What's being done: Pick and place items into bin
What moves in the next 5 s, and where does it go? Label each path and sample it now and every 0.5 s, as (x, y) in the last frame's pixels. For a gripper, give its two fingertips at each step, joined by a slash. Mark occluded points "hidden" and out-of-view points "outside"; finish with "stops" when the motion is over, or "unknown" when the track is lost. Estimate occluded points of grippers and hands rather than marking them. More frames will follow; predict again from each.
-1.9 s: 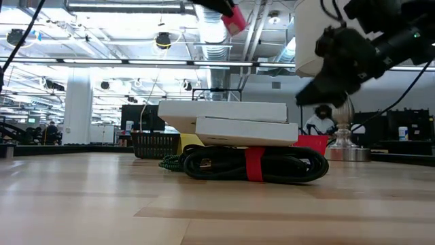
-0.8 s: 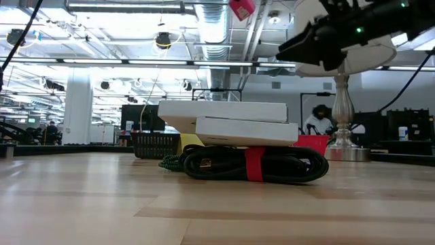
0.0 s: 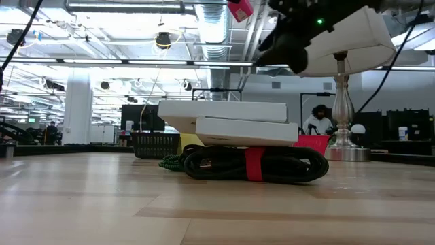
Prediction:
pink charger block: (240, 8) (236, 12) (236, 12) (235, 12) (237, 9) (237, 8) (237, 5) (242, 16) (271, 70) (290, 97) hidden
robot's left gripper: outside/(238, 1) (237, 2)/(234, 5) (237, 2)/(234, 5) (237, 2)/(234, 5) outside/(236, 3) outside/(237, 3) outside outside (198, 15)/(193, 23) stops
robot's right gripper: (255, 64)/(258, 51) (243, 44)/(247, 31) (240, 36)/(244, 23) (236, 25)/(241, 15) (234, 21)/(239, 12) (235, 20)/(238, 15) (236, 20)/(239, 15) (240, 27)/(243, 22) (273, 80)/(274, 73) (300, 110)/(298, 105) (303, 117)/(300, 109)

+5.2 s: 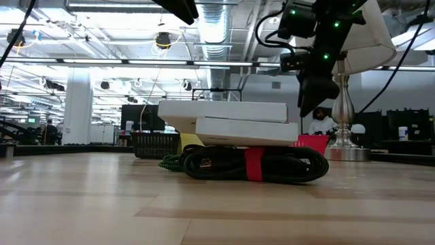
robot's left gripper: (196, 17)/(192, 24) (197, 16)/(192, 24) outside (151, 12)/outside (138, 17)/(134, 4) (140, 21)/(135, 9) (129, 27)/(128, 17) (126, 29)/(125, 21) (126, 30)/(125, 21) (139, 39)/(139, 35) (161, 26)/(158, 24)
robot's right gripper: (301, 117)/(299, 108) (297, 116)/(296, 107) (283, 92)/(282, 91) (299, 56)/(295, 64) (299, 53)/(294, 64) (267, 30)/(267, 49) (254, 41)/(257, 54) (239, 27)/(247, 32) (250, 18)/(261, 20) (275, 43)/(284, 38) (295, 71)/(303, 59)

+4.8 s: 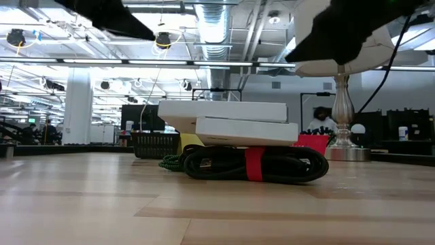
robot's left gripper: (155, 36)/(153, 34) (166, 19)/(162, 17) (183, 18)/(182, 28) (199, 16)/(198, 27) (186, 36)/(184, 41) (186, 68)/(178, 87) (179, 73)/(166, 97) (177, 90)/(163, 116) (175, 109)/(160, 137) (177, 113)/(163, 143) (182, 111)/(170, 140)
robot's right gripper: (287, 60)/(296, 50) (303, 82)/(308, 65) (315, 94)/(316, 75) (325, 98)/(322, 78) (329, 96)/(327, 77) stops

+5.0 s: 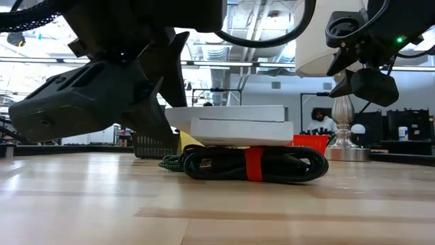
flat white box: (224, 120) (226, 121) (226, 121) (226, 121) (226, 123) (218, 135) (196, 148) (173, 160) stops
robot's left gripper: (182, 111)/(170, 140) (183, 111)/(173, 137) (185, 107)/(175, 134) (185, 106)/(175, 132) (182, 119)/(171, 145) (183, 122)/(177, 144) (178, 131)/(178, 133) (142, 117)/(140, 128) (152, 106)/(140, 131) (162, 66)/(153, 82) (160, 81)/(145, 94)
robot's right gripper: (331, 96)/(328, 76) (331, 96)/(328, 76) (331, 96)/(328, 76) (330, 96)/(328, 76) (331, 96)/(328, 76) (330, 96)/(328, 76) (330, 97)/(328, 77) (330, 97)/(328, 77) (332, 97)/(329, 77) (332, 96)/(330, 77) (341, 105)/(338, 87)

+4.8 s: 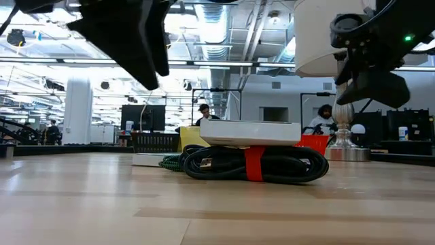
robot's left gripper: (165, 75)/(154, 89) outside/(149, 0) outside outside outside outside outside stops
robot's right gripper: (339, 103)/(337, 85) (335, 92)/(327, 78) (317, 85)/(304, 70) (328, 114)/(304, 83) (322, 142)/(295, 95) (313, 143)/(289, 97) (308, 155)/(287, 106) (293, 158)/(276, 111) (283, 160)/(268, 116) (276, 159)/(262, 117) (269, 144)/(267, 135)

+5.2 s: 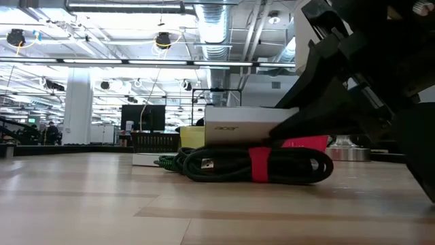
white Acer card reader box: (249, 129) (242, 120) (221, 93) (217, 55) (205, 3) (201, 0) (198, 0) (195, 0) (186, 0) (180, 0) hidden
robot's right gripper: (268, 140)/(266, 133) (258, 122)/(257, 116) (239, 89)/(239, 83) (237, 51)/(238, 46) outside outside outside outside outside outside outside

